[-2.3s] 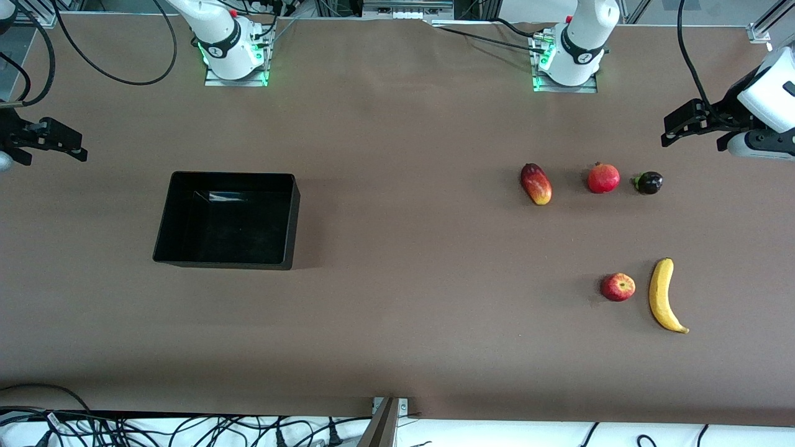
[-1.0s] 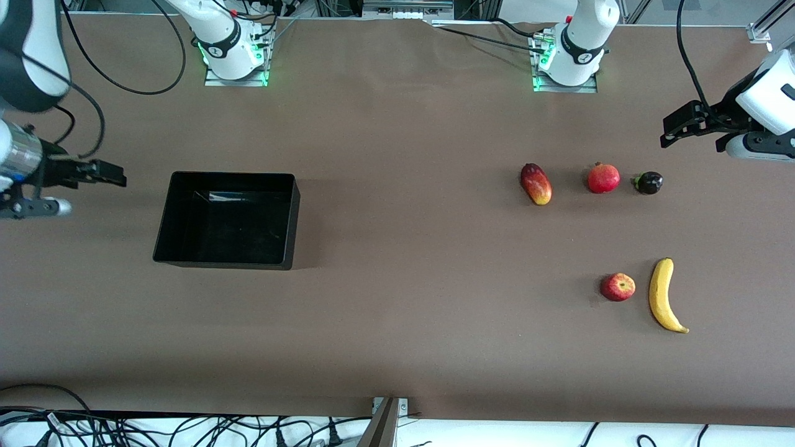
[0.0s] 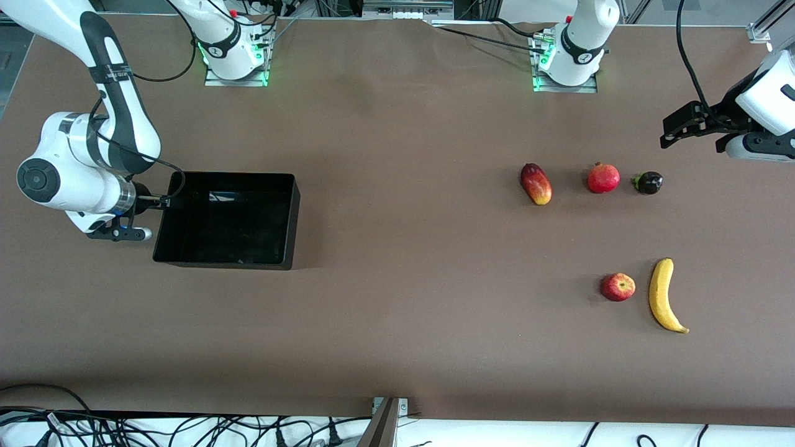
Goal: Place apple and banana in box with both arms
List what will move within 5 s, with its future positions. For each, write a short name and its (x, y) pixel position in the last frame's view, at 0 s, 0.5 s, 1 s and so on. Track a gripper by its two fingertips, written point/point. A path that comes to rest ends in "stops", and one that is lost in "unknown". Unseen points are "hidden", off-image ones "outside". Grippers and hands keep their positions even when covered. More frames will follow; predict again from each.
black box: (227, 220) (226, 220) (227, 224) (261, 226) (330, 225) (392, 231) (447, 236) (455, 235) stops
red apple: (617, 287) (617, 287) (617, 287) (617, 287) (617, 287) (617, 287) (617, 287) (617, 287) (616, 287) (601, 276) (569, 250)
robot's left gripper: (662, 147)/(713, 151) (662, 147)/(713, 151) (661, 148)/(711, 152) (660, 156)/(709, 159) (639, 231)/(684, 233) (634, 282)/(676, 285) (612, 297)/(649, 300) (607, 291)/(642, 293) (601, 285)/(635, 287) (598, 290)/(622, 291) (578, 273)/(603, 273)
robot's right gripper: (146, 204)/(180, 206) (161, 207)/(180, 208) (174, 210)/(176, 210) (188, 221)/(189, 221) (284, 214)/(285, 214) (355, 224)/(356, 224) (384, 224)/(385, 224) (396, 222)/(398, 222) (380, 217)/(405, 218) (258, 217)/(298, 221) (99, 223)/(147, 222)

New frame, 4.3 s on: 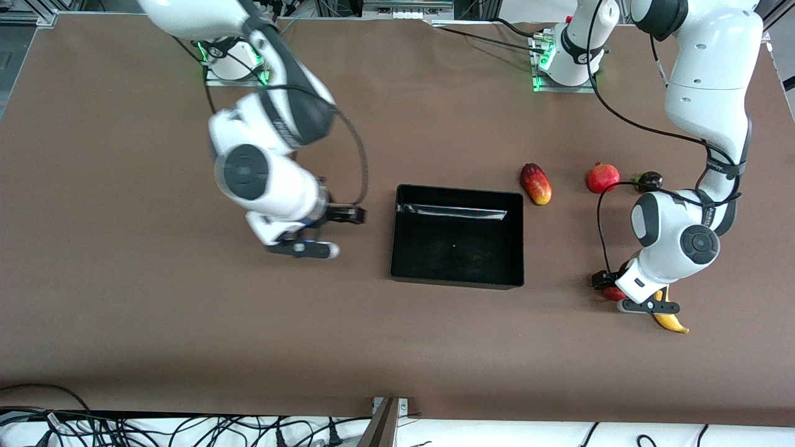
red apple: (615, 287) (583, 261) (551, 236) hidden hidden hidden hidden (446, 219) stops
robot's left gripper: (596, 288)/(627, 289) (592, 288)/(616, 289) (541, 238)/(569, 239) (466, 221)/(492, 222) (435, 223)/(459, 221) (429, 223)/(452, 222) (428, 225)/(458, 221) (479, 253)/(514, 245) (606, 274)/(646, 275) (658, 288)/(697, 296) (637, 294)/(672, 304)
robot's right gripper: (317, 216)/(355, 220) (169, 225)/(213, 227) (63, 208)/(113, 204) (65, 183)/(111, 177) (54, 161)/(102, 155) (48, 156)/(98, 150) (36, 155)/(86, 151) stops

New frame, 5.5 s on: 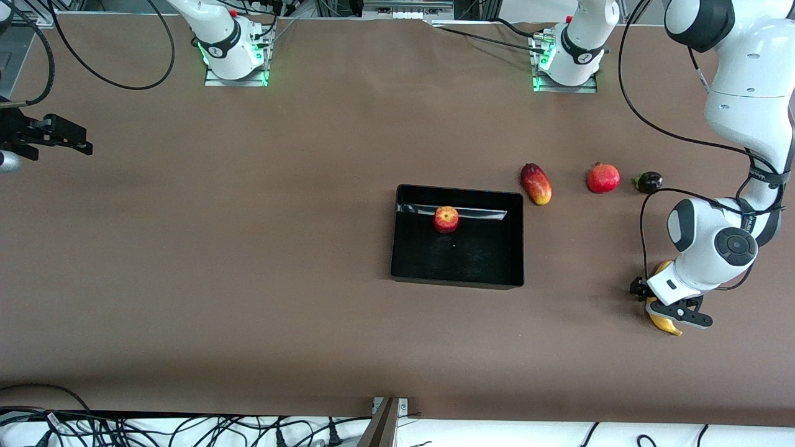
yellow banana: (658, 298) (648, 291) (575, 254) (509, 222) (495, 229) (481, 237) (476, 240) stops
robot's left gripper: (638, 300)/(661, 306) (628, 294)/(642, 297) (551, 256)/(566, 257) (490, 233)/(504, 233) (469, 239)/(482, 239) (460, 246)/(472, 246) (459, 249)/(473, 250) (462, 246)/(493, 245) (522, 237)/(561, 230) (628, 203)/(676, 202) (688, 172)/(743, 175)

